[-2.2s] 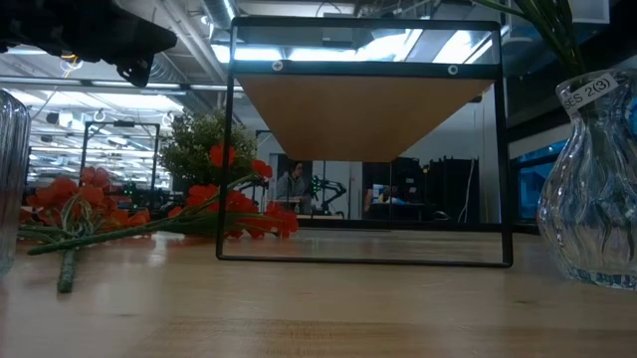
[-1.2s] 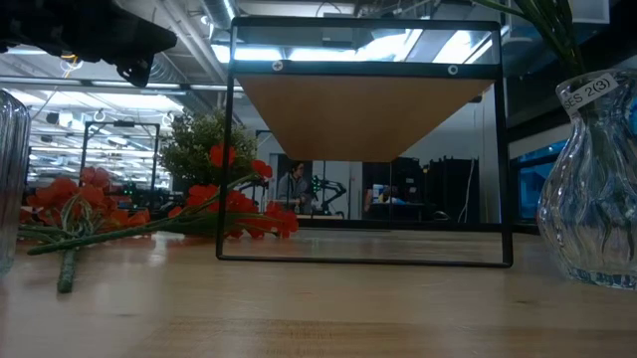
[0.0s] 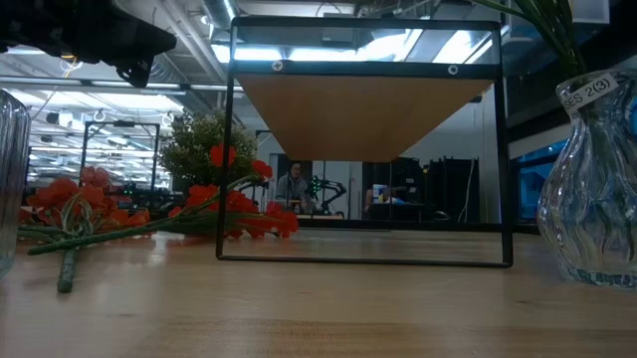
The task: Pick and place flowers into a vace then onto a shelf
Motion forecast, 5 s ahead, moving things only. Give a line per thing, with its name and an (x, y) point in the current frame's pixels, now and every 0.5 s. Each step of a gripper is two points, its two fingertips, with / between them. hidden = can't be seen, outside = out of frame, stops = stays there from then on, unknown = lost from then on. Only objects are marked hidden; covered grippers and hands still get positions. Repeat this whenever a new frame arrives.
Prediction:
blue flower bunch with green stem: hidden (557, 72) (557, 56) (557, 30) hidden hidden hidden hidden hidden hidden (585, 14)
robot's left gripper: (172, 42)/(172, 42) (172, 43)/(172, 43) (173, 44)/(172, 44) (180, 50)/(180, 50) stops
robot's right gripper: outside outside (611, 31)/(612, 31) (572, 7)/(572, 8) outside outside outside outside outside outside outside

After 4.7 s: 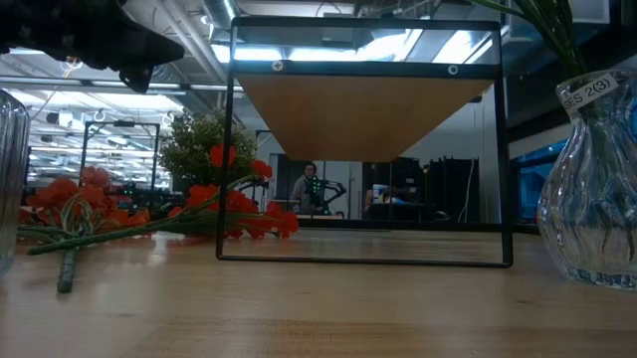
curved glass vase with label: (597, 185) (597, 185) (597, 185) (597, 185) (601, 185) (605, 185) (611, 185) stops
blue flower bunch with green stem: hidden (585, 14) (600, 34) (590, 39) (591, 52) (601, 63) (612, 75) stops

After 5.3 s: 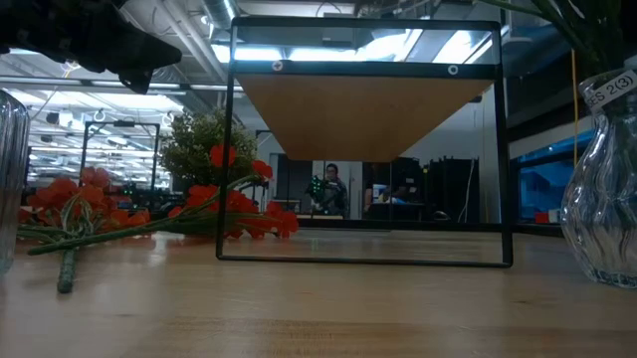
robot's left gripper: (178, 57)/(178, 56) (179, 57)/(179, 56) (180, 58)/(180, 58) (188, 66)/(188, 66) (188, 64)/(187, 64) (188, 62)/(188, 62) (190, 51)/(190, 51) (192, 53)/(191, 52) (197, 69)/(194, 62) (205, 71)/(206, 61) (187, 95)/(191, 84)
robot's right gripper: outside outside outside outside outside outside outside outside (456, 43)/(456, 43) (470, 42)/(470, 42) (470, 52)/(470, 52)

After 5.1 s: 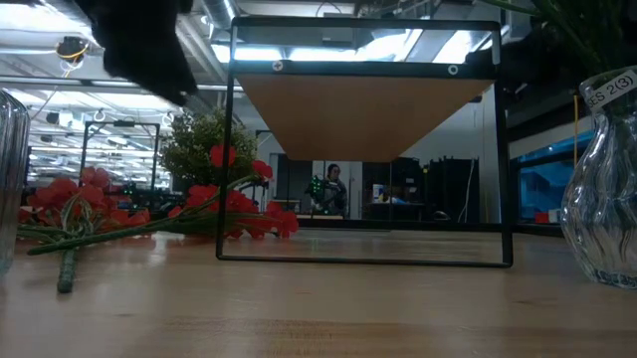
red flower bunch with long green stem: (211, 209) (211, 209) (211, 209) (211, 209) (211, 210) (213, 211) (214, 211) (222, 214) stops
robot's left gripper: (183, 109)/(191, 98) (158, 179)/(176, 176) (164, 206)/(184, 204) (170, 221)/(190, 218) (171, 225)/(189, 225) (175, 221)/(193, 220) (175, 222)/(187, 221) (176, 222)/(184, 221) (175, 222)/(175, 222) (168, 216)/(170, 216) (165, 216)/(175, 215)

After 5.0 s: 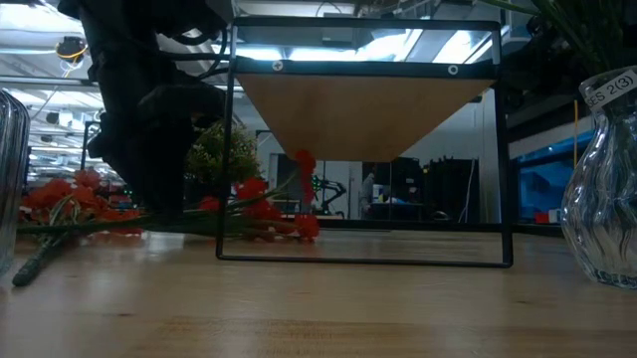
red flower bunch with long green stem: (224, 212) (221, 216) (219, 217) (214, 200) (205, 163) (195, 117) (173, 81) (124, 36) (98, 15) (136, 14) hidden
robot's left gripper: (165, 216)/(175, 215) (159, 231)/(170, 232) (158, 231)/(162, 232) (159, 225)/(160, 225) (167, 152)/(167, 152) (161, 109)/(161, 109) (182, 68)/(182, 68) outside outside outside outside
robot's right gripper: (469, 65)/(469, 65) (469, 65)/(469, 65) (469, 65)/(469, 65) (469, 65)/(469, 65) (469, 67)/(469, 67) (469, 68)/(469, 68) (469, 69)/(469, 69) (469, 69)/(469, 69) (475, 64)/(475, 64) (478, 62)/(478, 62) (479, 75)/(479, 75)

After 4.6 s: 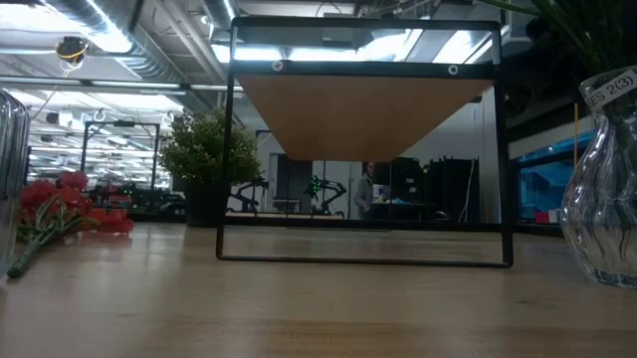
robot's right gripper: (478, 65)/(478, 65) (479, 74)/(478, 74) stops

